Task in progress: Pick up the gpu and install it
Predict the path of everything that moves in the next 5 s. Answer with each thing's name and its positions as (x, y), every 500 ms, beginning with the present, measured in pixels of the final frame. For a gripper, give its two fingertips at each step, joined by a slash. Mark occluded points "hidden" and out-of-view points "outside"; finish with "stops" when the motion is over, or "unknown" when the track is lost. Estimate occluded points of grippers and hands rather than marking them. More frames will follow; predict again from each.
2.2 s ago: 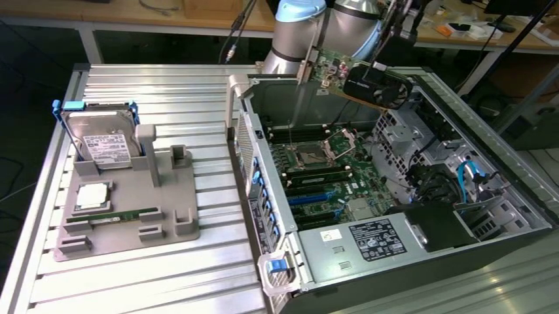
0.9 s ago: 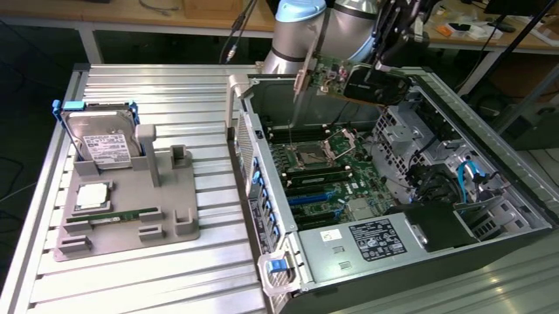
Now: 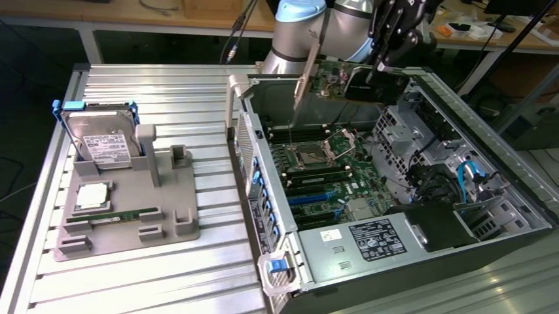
graphics card with black cooler: (353, 81) (352, 82) (352, 82) (352, 83) (353, 84) (353, 84) (353, 86) (352, 89) (350, 95) (348, 100) (347, 103)
black two-finger gripper: (371, 82)/(369, 76) (372, 82)/(369, 76) (372, 82)/(369, 76) (372, 83)/(369, 77) (373, 83)/(370, 77) (373, 83)/(371, 77) (373, 85)/(370, 79) (371, 88)/(369, 82) (368, 94)/(365, 87) (365, 98)/(363, 92) (363, 102)/(361, 96)

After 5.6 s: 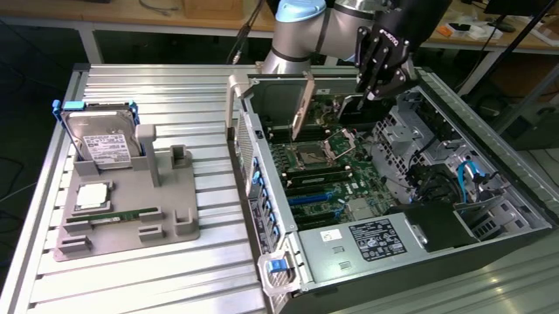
graphics card with black cooler: (345, 110) (343, 115) (341, 119) (340, 121) (339, 122) (339, 123) (338, 126) (336, 131) (335, 137) (333, 142) (332, 147)
black two-finger gripper: (361, 108)/(358, 102) (358, 114)/(355, 108) (356, 117)/(354, 111) (355, 119)/(352, 113) (355, 120)/(352, 114) (355, 122)/(352, 116) (355, 125)/(352, 119) (353, 130)/(350, 124) (351, 135)/(349, 129) (350, 141)/(347, 135) (348, 146)/(346, 140)

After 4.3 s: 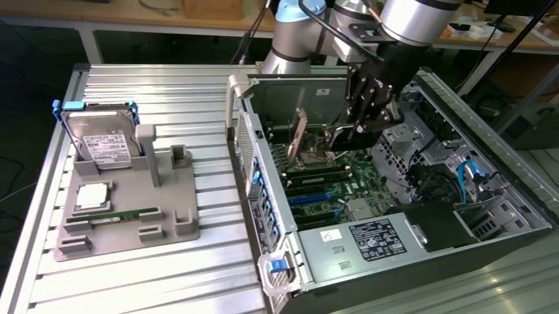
graphics card with black cooler: (334, 140) (332, 145) (332, 148) (332, 148) (332, 150) (334, 153) (334, 153) (333, 154) stops
black two-finger gripper: (350, 139)/(348, 133) (349, 144)/(346, 138) (348, 146)/(346, 140) (348, 147)/(346, 140) (350, 149)/(347, 143) (350, 152)/(348, 146) stops

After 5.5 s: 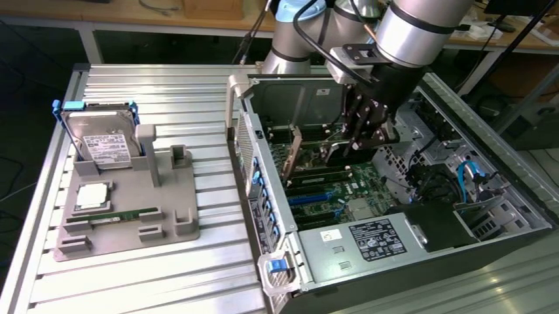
graphics card with black cooler: (328, 155) (324, 155) (324, 156) (324, 158) (321, 161) (320, 165) (318, 168) (317, 171) (316, 174) stops
black two-finger gripper: (346, 154)/(343, 148) (343, 154)/(340, 148) (342, 156)/(339, 149) (342, 158)/(339, 152) (340, 161)/(338, 155) (339, 165)/(336, 158) (337, 168)/(334, 162) (335, 171)/(333, 165) (334, 174)/(331, 168) (333, 176)/(330, 170) (332, 178)/(329, 172)

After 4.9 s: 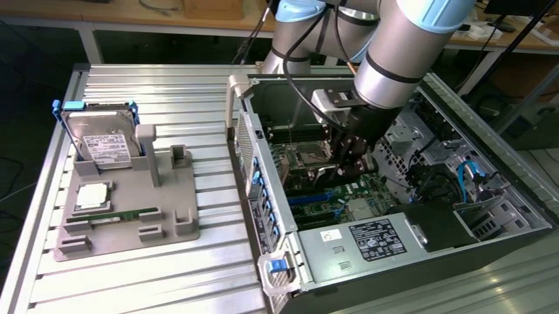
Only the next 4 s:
black two-finger gripper: (332, 178)/(329, 172) (331, 178)/(329, 172) (329, 178)/(326, 172) (326, 178)/(323, 172) (325, 179)/(322, 173) (324, 179)/(322, 173) stops

